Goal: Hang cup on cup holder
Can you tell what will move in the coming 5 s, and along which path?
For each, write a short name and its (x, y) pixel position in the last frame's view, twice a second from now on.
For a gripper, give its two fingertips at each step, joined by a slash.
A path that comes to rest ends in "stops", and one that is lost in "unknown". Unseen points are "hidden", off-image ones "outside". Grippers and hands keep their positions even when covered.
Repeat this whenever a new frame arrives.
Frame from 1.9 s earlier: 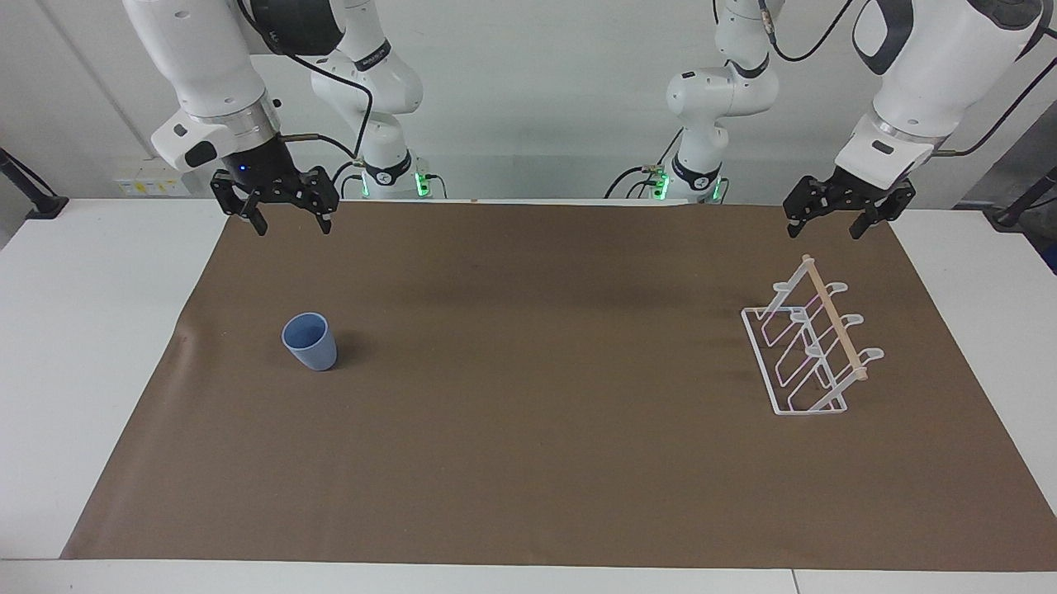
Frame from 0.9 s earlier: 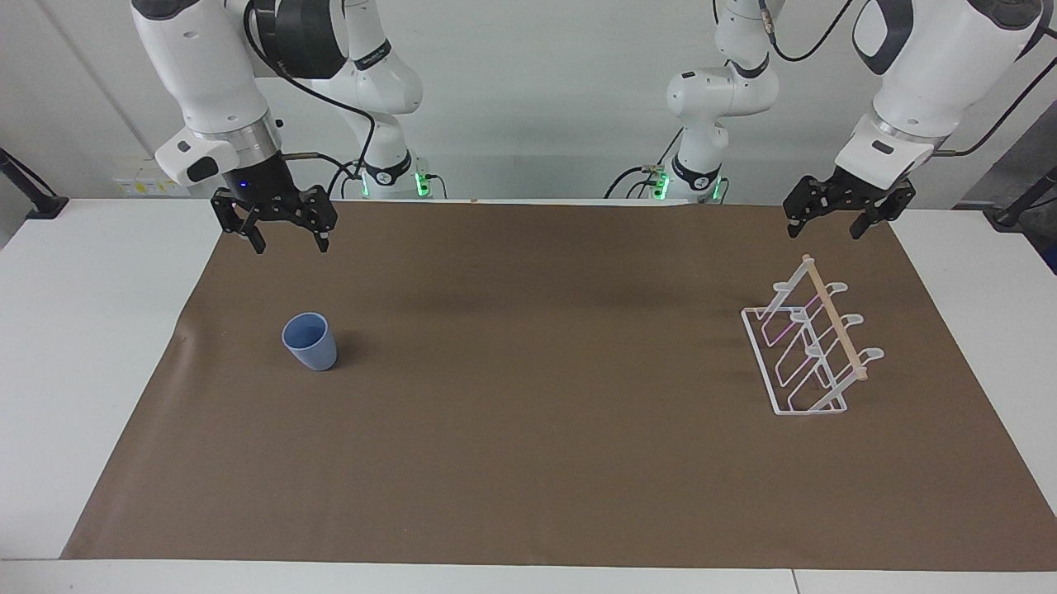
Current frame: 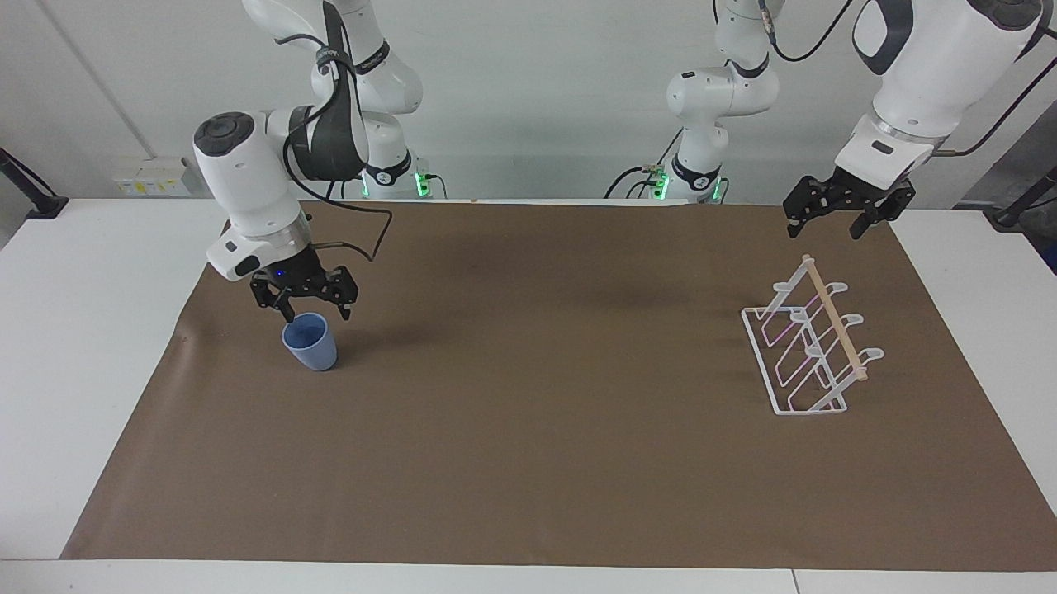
robot's right gripper: (293, 318)/(345, 316) (302, 340)/(352, 335) (311, 343)/(359, 339) (313, 344)/(360, 339) (321, 346)/(355, 343) (327, 347)/(351, 344) (335, 347)/(339, 346) (334, 346)/(337, 346) (333, 347)/(337, 346) (333, 349)/(337, 348) (344, 343)/(347, 342)

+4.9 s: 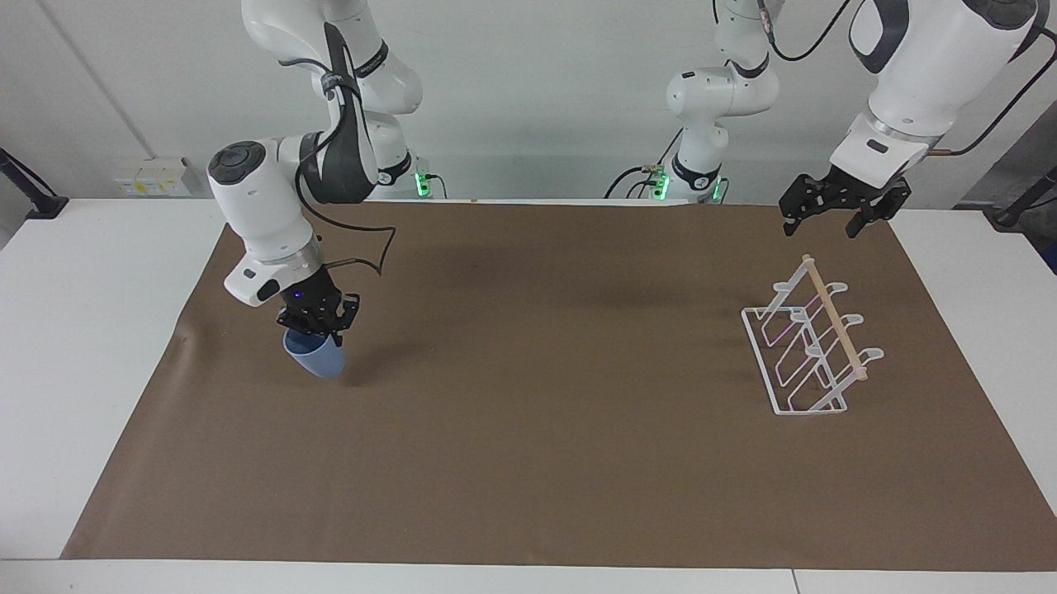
blue cup: (314, 351) (350, 341) (410, 325) (483, 296) (538, 267) (587, 239) (619, 209) (628, 196) stops
robot's left gripper: (791, 229)/(849, 230) (792, 226)/(850, 229) (780, 222)/(836, 228) (756, 228)/(792, 229) (726, 231)/(729, 213) (701, 251)/(682, 217) (677, 246)/(658, 211) (668, 240)/(651, 205) (667, 225)/(650, 192) (661, 221)/(645, 188) (650, 214)/(637, 184)
robot's right gripper: (337, 344)/(341, 343) (360, 331)/(363, 330) (423, 312)/(426, 311) (488, 282)/(491, 280) (544, 253)/(546, 250) (595, 218)/(597, 215) (618, 187)/(620, 183) (627, 175)/(628, 172) stops

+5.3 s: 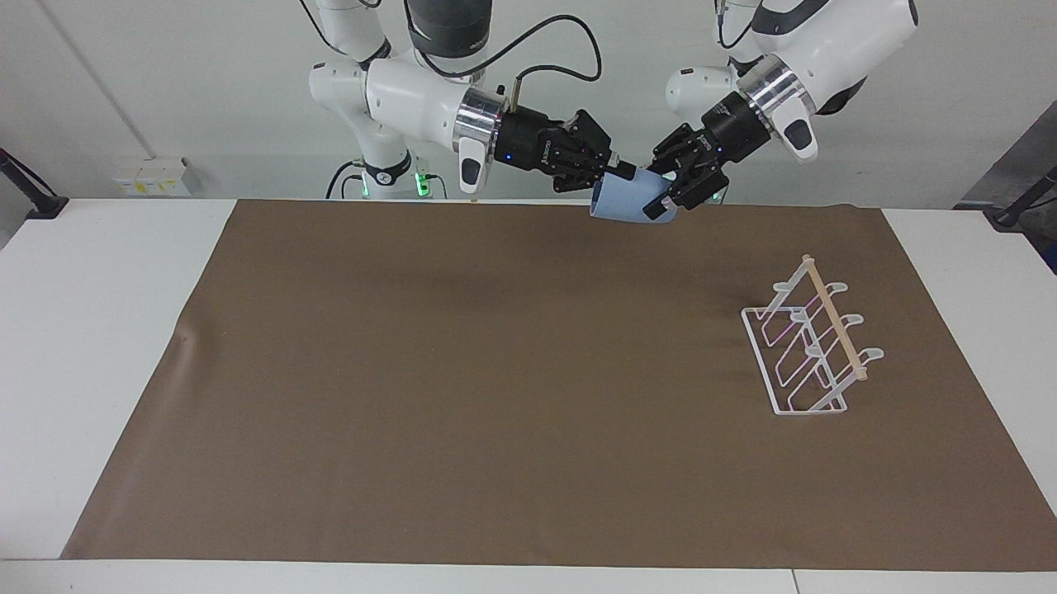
blue cup: (633, 196) (633, 196) (634, 196) (644, 197) (673, 213) (715, 240) (793, 263) (829, 306) (837, 333) (830, 338) (810, 354)
robot's left gripper: (648, 213)/(637, 187) (648, 213)/(637, 187) (649, 212)/(638, 186) (663, 216)/(649, 189) (676, 227)/(664, 201) (723, 250)/(718, 226) (800, 270)/(806, 247) (834, 314)/(849, 287) (841, 345)/(858, 316) (833, 350)/(852, 322) (822, 356)/(841, 328)
robot's right gripper: (634, 176)/(635, 173) (634, 176)/(636, 173) (635, 176)/(636, 173) (622, 192)/(633, 169) (608, 203)/(629, 160) (596, 217)/(625, 170) (568, 249)/(611, 206) (502, 284)/(548, 249) (406, 314)/(448, 283) (320, 304)/(368, 276) (286, 286)/(342, 260)

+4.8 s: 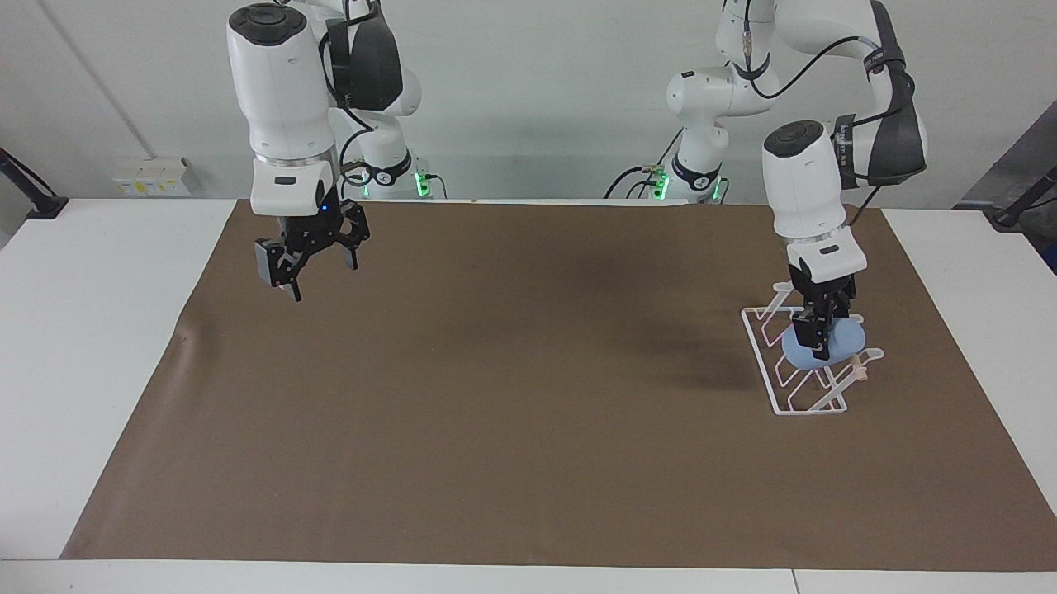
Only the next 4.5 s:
blue cup: (824, 342) (794, 368) stops
robot's left gripper: (825, 354)/(844, 326) (821, 357)/(844, 324) (823, 357)/(849, 324) (806, 358)/(835, 329) (787, 325)/(833, 307) (787, 259)/(845, 252) (783, 250)/(840, 246) (786, 239)/(846, 238) (790, 227)/(850, 226) (780, 218)/(839, 220)
robot's right gripper: (297, 297)/(349, 268) (280, 271)/(343, 255) (247, 266)/(310, 262) (263, 264)/(322, 264) (260, 262)/(319, 262) (256, 262)/(315, 263) (257, 262)/(315, 263) (258, 261)/(317, 263) (249, 260)/(307, 263) (249, 260)/(307, 263)

